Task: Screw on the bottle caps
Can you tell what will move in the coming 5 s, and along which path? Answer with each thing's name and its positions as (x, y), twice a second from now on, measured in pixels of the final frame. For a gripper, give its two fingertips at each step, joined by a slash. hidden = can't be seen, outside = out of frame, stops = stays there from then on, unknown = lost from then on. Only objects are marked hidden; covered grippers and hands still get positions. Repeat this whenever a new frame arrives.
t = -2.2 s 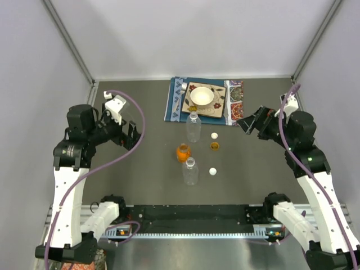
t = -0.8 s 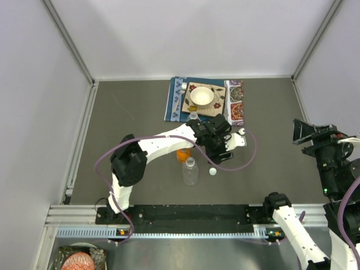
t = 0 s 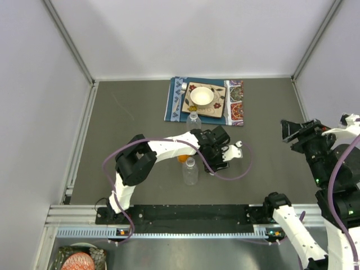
white bottle cap: (213, 171) (213, 171) (213, 170) (216, 168) (212, 133) (207, 108) (206, 109) (205, 109) (205, 109) (205, 109) (210, 115)
robot's left gripper: (213, 162)/(214, 173) (213, 163)/(214, 172) (213, 168)/(214, 169) (214, 168)/(214, 168) (220, 126)/(220, 126) (209, 107)/(209, 107) (207, 107)/(207, 107) stops
robot's right gripper: (283, 119)/(295, 124) (281, 120)/(292, 124) (279, 120)/(290, 125) (276, 119)/(288, 123) (268, 112)/(284, 112) (231, 125)/(243, 107) (211, 123)/(222, 103) (202, 117)/(213, 101) (200, 114)/(208, 102) (201, 113)/(207, 103) (201, 113)/(205, 106)

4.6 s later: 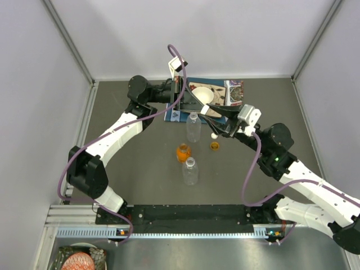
white bottle cap: (205, 109) (211, 117) (222, 121) (230, 121) (231, 119) (239, 117) (247, 116) (248, 116) (210, 151) (158, 197) (154, 198)
clear plastic bottle: (191, 172) (191, 172) (191, 172) (191, 172) (192, 173) (202, 174) (207, 178) stops
robot's left gripper: (206, 109)/(206, 109) (205, 111)/(204, 111) (185, 141)/(185, 153) (185, 158)/(184, 174) (195, 163)/(195, 176) (217, 163)/(217, 176) (221, 181)/(221, 193) (219, 179)/(220, 197) (214, 175)/(215, 194) (214, 169)/(216, 189) (210, 142)/(213, 164)
robot's right gripper: (201, 113)/(206, 104) (202, 117)/(206, 111) (225, 123)/(230, 116) (225, 122)/(230, 116) (226, 121)/(231, 115) (232, 119)/(237, 113) (242, 117)/(247, 111) (243, 117)/(249, 110) (241, 119)/(249, 111) (238, 122)/(246, 117) (239, 121)/(254, 114)

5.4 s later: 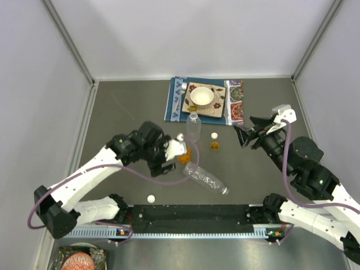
white bottle cap: (151, 199) (151, 199) (151, 199) (151, 199) (151, 199) (151, 198) (162, 181) (182, 150) (194, 131) (200, 124) (202, 124)
robot's left gripper: (163, 155)/(166, 173) (151, 182)/(151, 192) (152, 184)/(152, 193) (154, 186)/(153, 196) (153, 189)/(151, 199) (153, 193)/(152, 197) (159, 188)/(159, 188) (179, 151)/(179, 151) (200, 124)/(200, 124) (201, 124)/(201, 124) (204, 123)/(204, 123)
robot's right gripper: (235, 123)/(250, 116) (240, 122)/(255, 117) (239, 122)/(253, 117) (237, 122)/(251, 117) (237, 122)/(251, 117) (237, 123)/(251, 118) (230, 130)/(244, 121) (227, 137)/(227, 137) (211, 142)/(218, 124) (204, 137)/(210, 119) (201, 129)/(207, 114)

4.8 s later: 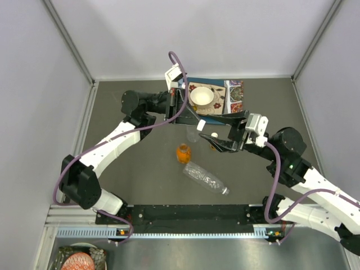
white bottle cap: (201, 125) (202, 123) (204, 126) (229, 128) (249, 126) (252, 123) (253, 124) (247, 125) (228, 132) (216, 142) (212, 148)
clear plastic bottle: (205, 178) (205, 178) (205, 178) (205, 178) (205, 178) (205, 178) (205, 177) (204, 169) (192, 157) (182, 153) (179, 150)
robot's left gripper: (203, 124)/(203, 124) (205, 123)/(205, 123) (205, 123)/(205, 123) (206, 111)/(210, 122) (209, 155)/(206, 176) (204, 166)/(195, 184) (202, 167)/(193, 183) (196, 164)/(191, 178) (175, 146)/(175, 162) (162, 145)/(164, 163) (164, 144)/(166, 161)
robot's right gripper: (200, 132)/(207, 115) (199, 127)/(203, 116) (200, 126)/(203, 119) (226, 134)/(229, 126) (242, 126)/(246, 120) (247, 125)/(252, 119) (248, 125)/(253, 119) (244, 127)/(248, 121) (222, 135)/(225, 129) (213, 152)/(213, 145) (210, 152)/(211, 145)

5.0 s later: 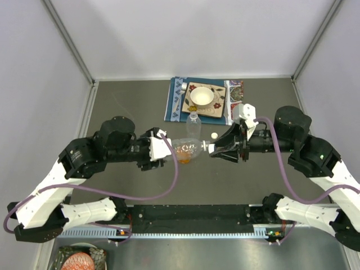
white bottle cap: (211, 148) (211, 145) (212, 141) (214, 138) (213, 135) (212, 135) (215, 133) (216, 136) (217, 137) (216, 138) (214, 140)
clear plastic bottle: (179, 150) (179, 150) (181, 149) (183, 146) (181, 142) (181, 142) (182, 145) (183, 145) stops
robot's right gripper: (210, 152)/(211, 145) (210, 149)/(210, 142) (211, 145)/(211, 138) (212, 142)/(212, 136) (211, 139)/(210, 133) (211, 138)/(210, 133) (212, 134)/(211, 129) (217, 143)/(216, 138) (216, 141)/(214, 136) (215, 142)/(213, 136) (213, 145)/(211, 140)

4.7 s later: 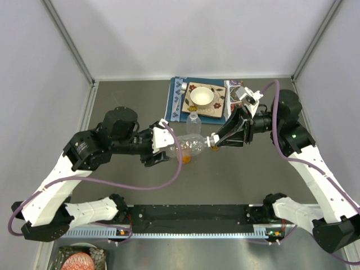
white bottle cap: (216, 138) (212, 140) (208, 136) (205, 132) (202, 128) (201, 124) (199, 119) (197, 115) (192, 107) hidden hidden
clear plastic bottle: (185, 146) (183, 147) (181, 144) (180, 140) (179, 136) (179, 133) (179, 129) (179, 126) (179, 120) (179, 118) (179, 113)
robot's left gripper: (169, 142)/(170, 159) (168, 144)/(170, 160) (165, 141)/(168, 157) (165, 136)/(169, 152) (163, 134)/(167, 149) (160, 131)/(165, 146) (158, 127)/(164, 140) (160, 124)/(166, 137) (161, 121)/(169, 134) (166, 118)/(175, 131) (170, 115)/(179, 128)
robot's right gripper: (215, 143)/(213, 138) (212, 145)/(210, 140) (207, 141)/(206, 137) (204, 134)/(203, 130) (201, 133)/(202, 131) (197, 129)/(198, 127) (195, 122)/(197, 122) (195, 116)/(198, 116) (193, 107)/(195, 107) (185, 102)/(190, 101) (184, 96)/(189, 93)

